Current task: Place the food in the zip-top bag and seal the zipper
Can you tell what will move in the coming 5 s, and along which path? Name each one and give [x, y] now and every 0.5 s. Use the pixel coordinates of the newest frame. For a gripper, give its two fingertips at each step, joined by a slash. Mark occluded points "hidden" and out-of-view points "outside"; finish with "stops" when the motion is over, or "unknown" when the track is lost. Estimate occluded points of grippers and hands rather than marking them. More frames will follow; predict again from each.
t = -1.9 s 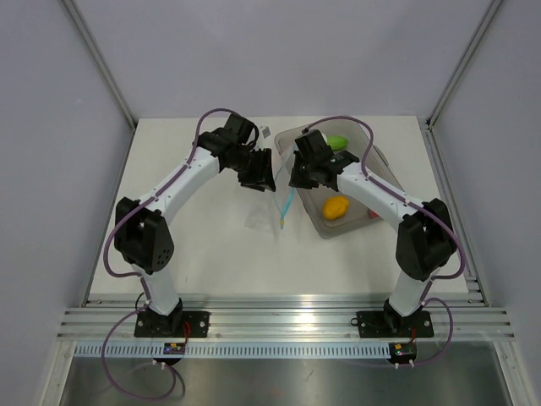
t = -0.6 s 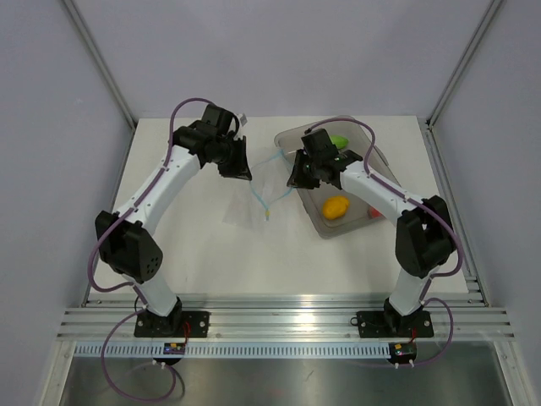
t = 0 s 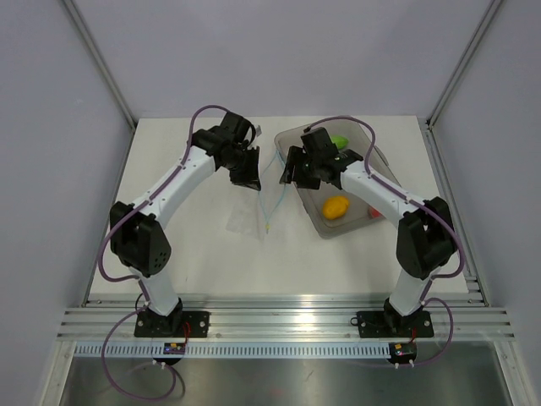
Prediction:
orange mango: [336, 207] [336, 207] [336, 207] [335, 208] [334, 194] [306, 180] [273, 179] [268, 189] [259, 201] stops
robot's right gripper: [281, 182]/[298, 185] [294, 172]/[318, 178] [323, 197]/[348, 208] [323, 202]/[345, 217] [328, 200]/[344, 210] [291, 166]/[309, 171] [264, 178]/[282, 183] [266, 186]/[284, 191] [270, 180]/[290, 184] [317, 155]/[341, 167] [306, 148]/[329, 157]

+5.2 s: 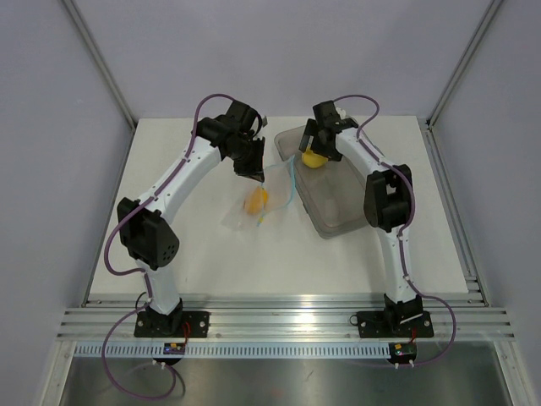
yellow pear: [314, 156] [315, 156] [328, 157] [293, 173] [270, 201] [260, 202] stops
green cucumber: hidden hidden [331, 143] [331, 143] [331, 143] [331, 143] [331, 143] [331, 144] [330, 144] [329, 144] [321, 148]
robot's right gripper: [306, 152]/[329, 159] [307, 157]/[326, 162] [318, 158]/[339, 164] [281, 170]/[305, 171] [265, 191]/[292, 191] [298, 166]/[323, 171] [324, 150]/[342, 168] [325, 135]/[337, 155] [326, 137]/[337, 157] [328, 139]/[334, 150] [333, 147]/[342, 158]

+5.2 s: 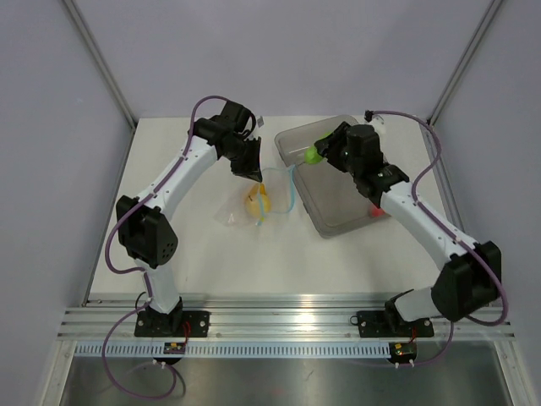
clear zip-top bag with blue zipper: [258, 198] [257, 199] [254, 200] [254, 200] [254, 202] [253, 203] [256, 198] [256, 196] [253, 188] [255, 182] [262, 183]
orange mango: [255, 196] [256, 196] [248, 194] [246, 193] [244, 194] [243, 195] [244, 194] [243, 192] [239, 187] [244, 185] [253, 188]
yellow pear: [258, 203] [259, 205] [254, 205] [254, 205] [253, 206] [253, 208] [253, 207] [251, 206] [245, 200] [249, 200] [258, 204]
green cucumber: [319, 149] [287, 194] [280, 190] [280, 182] [279, 184] [277, 192] [276, 190] [273, 189] [263, 180] [260, 172] [265, 175]
robot's left gripper: [261, 180]/[261, 180] [262, 179]/[262, 179] [262, 179]/[262, 179] [261, 179]/[261, 179] [261, 180]/[261, 180] [261, 180]/[261, 180] [260, 179]/[260, 179] [260, 175]/[260, 175] [250, 167]/[250, 167] [246, 170]/[246, 170] [250, 171]/[250, 171]
robot's right gripper: [318, 145]/[330, 153] [284, 190]/[299, 193] [276, 186]/[292, 188] [277, 179]/[292, 181] [275, 169]/[291, 171] [264, 180]/[291, 183] [305, 171]/[307, 172] [285, 190]/[301, 192] [288, 184]/[288, 184] [280, 167]/[280, 167] [289, 167]/[312, 169]

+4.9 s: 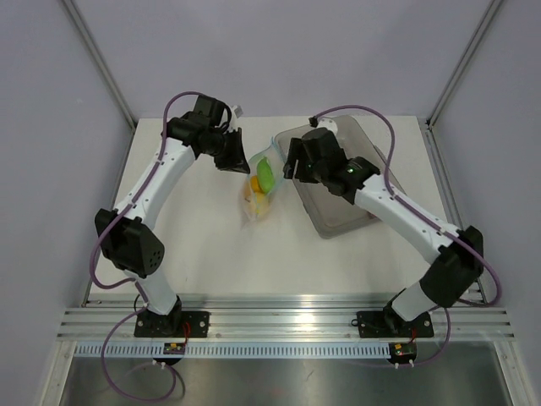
red peach: [381, 206] [381, 206] [381, 206] [378, 199] [347, 179] [286, 172] [265, 189] [265, 189] [264, 189] [262, 190] [265, 185]
robot's left gripper: [250, 171]/[250, 171] [255, 171]/[255, 171] [256, 170]/[256, 170] [256, 170]/[256, 170] [256, 172]/[256, 172] [256, 172]/[256, 172] [255, 173]/[255, 173] [255, 173]/[255, 173] [254, 174]/[254, 174] [233, 179]/[256, 182] [237, 210]/[259, 223]
robot's right gripper: [286, 168]/[307, 171] [364, 188]/[393, 199] [366, 202]/[394, 208] [369, 203]/[389, 208] [345, 163]/[368, 167] [269, 176]/[291, 173] [259, 177]/[287, 174] [288, 148]/[315, 151] [276, 154]/[283, 155] [277, 151]/[277, 151] [273, 144]/[273, 144]

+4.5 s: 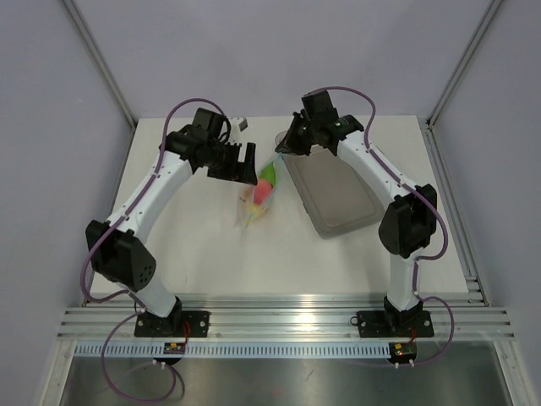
clear zip-top bag with blue zipper: [260, 189] [263, 186] [263, 183] [262, 184] [257, 196] [253, 207] [268, 211] [272, 213] [272, 214] [268, 210] [269, 211]
orange mango: [254, 195] [261, 191] [262, 187] [260, 190] [250, 210] [237, 223] [253, 225] [254, 228] [253, 228] stops
yellow pear: [256, 206] [262, 204] [262, 202] [260, 204] [244, 218] [225, 218] [243, 221] [244, 224] [243, 225] [242, 221] [240, 219]
green cucumber: [268, 178] [269, 172] [269, 172] [269, 174] [265, 190] [261, 219] [282, 223] [285, 226] [285, 226] [283, 219] [283, 221]
red peach: [262, 190] [265, 185] [265, 185] [264, 186] [253, 194] [250, 204] [263, 209] [264, 212] [263, 212] [261, 208] [261, 208]
robot's left gripper: [233, 179]/[256, 182] [237, 210]/[259, 223] [245, 219]/[265, 236] [249, 212]/[263, 220] [237, 199]/[238, 199] [241, 188]/[242, 189] [250, 195]/[250, 196] [250, 197]/[250, 198] [248, 195]/[252, 200] [228, 186]/[244, 208] [234, 184]/[243, 196]
robot's right gripper: [277, 151]/[277, 151] [273, 144]/[273, 144] [272, 143]/[272, 143] [272, 142]/[272, 142] [279, 157]/[280, 158] [293, 164]/[309, 159] [280, 205]/[290, 180] [265, 213]/[270, 185] [266, 200]/[266, 200] [264, 196]/[264, 196] [264, 196]/[264, 196]

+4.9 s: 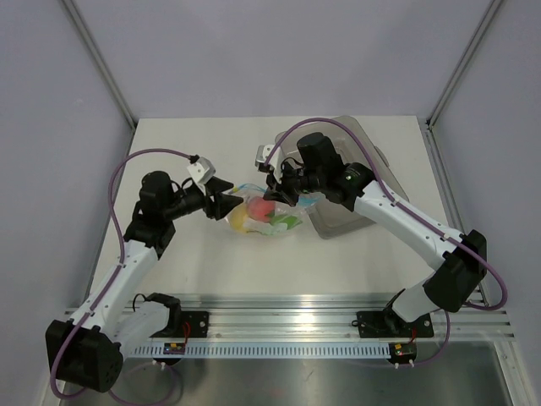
clear zip-top bag with blue zipper: [269, 211] [271, 210] [259, 206] [265, 208] [265, 210] [260, 211] [258, 212] [258, 209] stops
orange mango: [251, 224] [252, 223] [242, 214] [248, 219] [252, 225] [257, 230] [261, 230] [254, 226] [251, 223] [250, 220] [249, 219]
yellow pear: [240, 219] [243, 218] [232, 207] [237, 213] [239, 218] [240, 221] [242, 226] [240, 222] [237, 219] stops
green cucumber: [283, 221] [285, 225] [269, 222] [277, 225] [279, 224] [279, 222] [277, 220] [276, 218] [274, 218] stops
robot's left gripper: [234, 185]/[243, 198] [238, 187]/[238, 187] [237, 179]/[237, 179] [237, 182]/[237, 182] stops
robot's right gripper: [264, 196]/[264, 196] [264, 196]/[264, 196] [260, 193]/[263, 178] [236, 187]/[238, 177] [233, 184]/[233, 178] [232, 184]/[233, 179] [229, 191]/[230, 175] [236, 192]/[236, 174] [239, 187]/[239, 171] [235, 188]/[234, 180] [235, 184]/[235, 183]

